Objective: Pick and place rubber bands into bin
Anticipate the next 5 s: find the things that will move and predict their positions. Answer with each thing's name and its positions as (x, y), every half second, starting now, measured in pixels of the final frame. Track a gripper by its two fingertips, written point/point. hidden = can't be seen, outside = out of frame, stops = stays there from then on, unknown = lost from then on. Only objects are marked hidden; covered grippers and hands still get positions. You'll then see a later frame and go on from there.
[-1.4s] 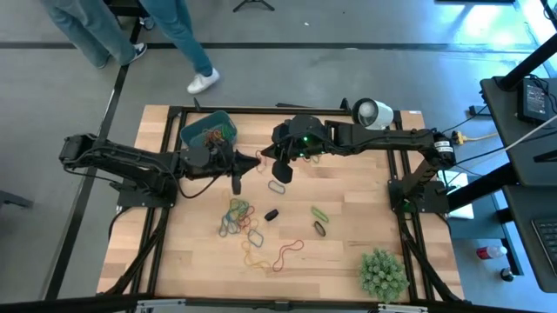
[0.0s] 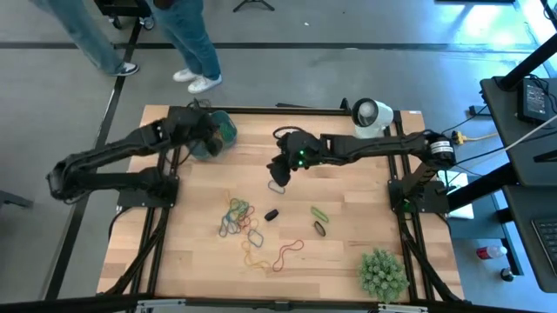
robot's left gripper: (220, 125)/(220, 125) (211, 130)/(211, 130) (212, 140)/(213, 141) (206, 131)/(212, 136) (204, 142)/(210, 146) (220, 187)/(226, 190) (219, 224)/(226, 226) (220, 224)/(225, 225) (214, 215)/(214, 216) (201, 166)/(201, 166) (209, 128)/(209, 128)
robot's right gripper: (267, 168)/(272, 162) (266, 178)/(271, 173) (266, 178)/(271, 174) (278, 175)/(283, 170) (315, 182)/(315, 181) (334, 184)/(334, 183) (335, 188)/(335, 187) (335, 189)/(335, 188) (335, 190)/(336, 189) (333, 187)/(333, 186) (330, 176)/(331, 176)

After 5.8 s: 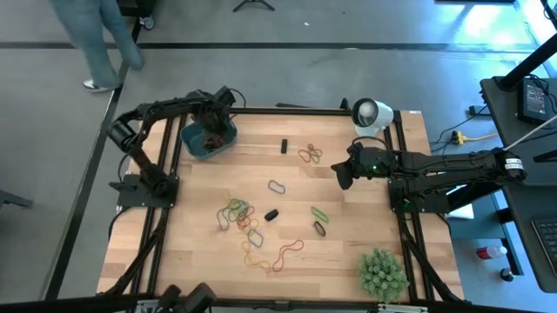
light green rubber band: (319, 214) (319, 214) (319, 214) (319, 214) (319, 214) (319, 214) (319, 214) (322, 215) hidden (259, 168) (258, 167)
robot's left gripper: (217, 132)/(221, 135) (209, 127)/(216, 130) (218, 153)/(221, 154) (234, 192)/(234, 192) (228, 191)/(228, 191) (224, 181)/(224, 182) (224, 180)/(224, 180) (226, 174)/(227, 179) (236, 172)/(237, 179) (252, 173)/(251, 185) (261, 172)/(262, 183)
robot's right gripper: (331, 168)/(332, 167) (331, 168)/(332, 167) (331, 167)/(331, 167) (329, 166)/(329, 166) (321, 177)/(321, 177) (320, 203)/(323, 201) (315, 210)/(320, 207) (319, 214)/(320, 213) (298, 201)/(298, 201) (264, 170)/(264, 170) (260, 169)/(260, 169)

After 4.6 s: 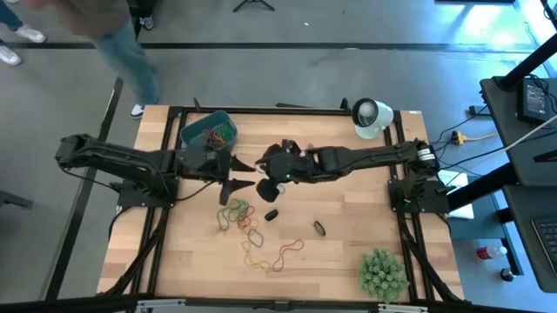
light green rubber band: (259, 168) (258, 167) (257, 166) (257, 163) hidden hidden hidden hidden hidden (217, 135) (217, 135)
robot's left gripper: (256, 171)/(256, 183) (261, 171)/(262, 181) (262, 173)/(262, 174) (262, 172)/(262, 172) (253, 162)/(253, 162) (219, 134)/(219, 134) (215, 142)/(216, 143) (211, 138)/(216, 144) (217, 143)/(223, 149) (232, 189)/(236, 197) (218, 210)/(225, 216)
robot's right gripper: (262, 169)/(262, 169) (260, 169)/(260, 169) (259, 169)/(259, 169) (259, 169)/(259, 169) (260, 171)/(265, 165) (265, 187)/(270, 182) (266, 192)/(271, 187) (282, 186)/(284, 183) (300, 190)/(301, 190) (328, 190)/(328, 189) (329, 190)/(329, 189)

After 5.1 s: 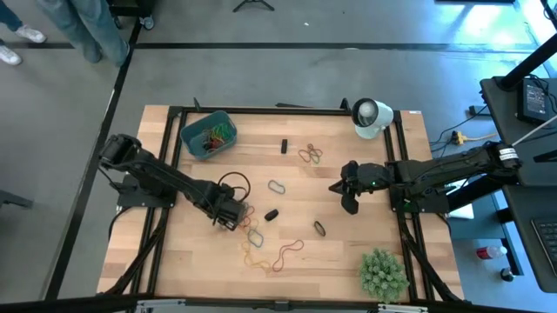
grey rubber band: (225, 218) (225, 218) (225, 219) (220, 183) (215, 146) (218, 129) (213, 137) (211, 140) (211, 140) hidden (211, 139)
robot's left gripper: (217, 212)/(224, 217) (216, 214)/(219, 216) (227, 211)/(227, 211) (229, 182)/(229, 182) (213, 134)/(214, 134) (212, 110)/(212, 110) (213, 129)/(213, 129) (218, 137)/(220, 139) (219, 127)/(224, 132) (247, 140)/(252, 145) (278, 195)/(281, 201)
robot's right gripper: (329, 190)/(329, 189) (329, 191)/(329, 190) (329, 191)/(329, 190) (329, 190)/(329, 190) (329, 186)/(329, 185) (329, 177)/(329, 177) (329, 177)/(329, 176) (330, 171)/(330, 170) (335, 172)/(335, 172) (340, 180)/(340, 180) (341, 187)/(341, 186)

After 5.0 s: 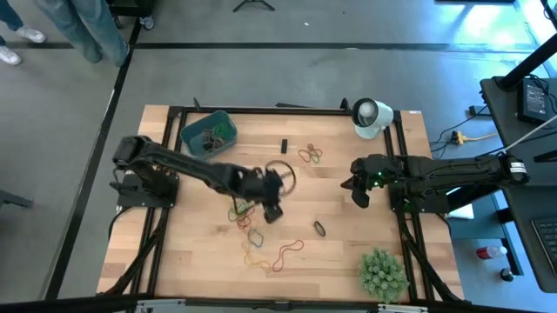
long red rubber band: (286, 254) (286, 254) (286, 254) (286, 254) (286, 254) (286, 254) (282, 244) (267, 195) (241, 167) (213, 145) (210, 143)
robot's left gripper: (278, 195)/(281, 201) (289, 217)/(290, 225) (287, 220)/(288, 228) (284, 234)/(285, 242) (283, 241)/(285, 248) (280, 246)/(282, 251) (280, 242)/(280, 242) (267, 185)/(267, 185) (227, 147)/(227, 147) (204, 129)/(204, 129) (195, 129)/(195, 129)
robot's right gripper: (341, 187)/(341, 186) (345, 191)/(345, 190) (345, 191)/(345, 191) (345, 192)/(345, 192) (347, 195)/(347, 195) (348, 195)/(348, 195) (347, 195)/(347, 195) (345, 195)/(345, 194) (338, 191)/(338, 190) (334, 181)/(334, 181) (329, 181)/(329, 181)

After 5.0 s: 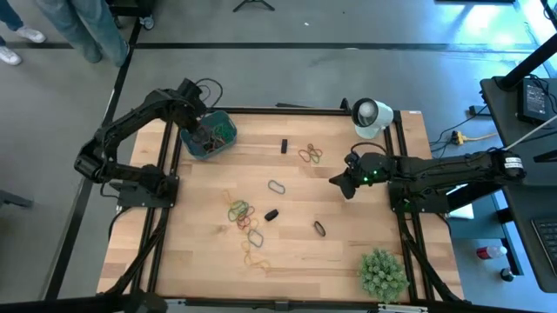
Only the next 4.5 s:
robot's left gripper: (195, 129)/(195, 129) (198, 143)/(198, 143) (199, 142)/(202, 145) (198, 136)/(203, 140) (218, 140)/(220, 141) (241, 166)/(242, 166) (241, 167)/(241, 167) (240, 160)/(240, 160) (240, 157)/(240, 157) (247, 152)/(247, 152)
robot's right gripper: (329, 181)/(329, 181) (326, 182)/(326, 182) (325, 182)/(325, 182) (325, 182)/(325, 182) (325, 172)/(325, 172) (309, 157)/(313, 152) (307, 159)/(313, 155) (308, 159)/(314, 157) (311, 159)/(311, 159) (311, 145)/(311, 145)

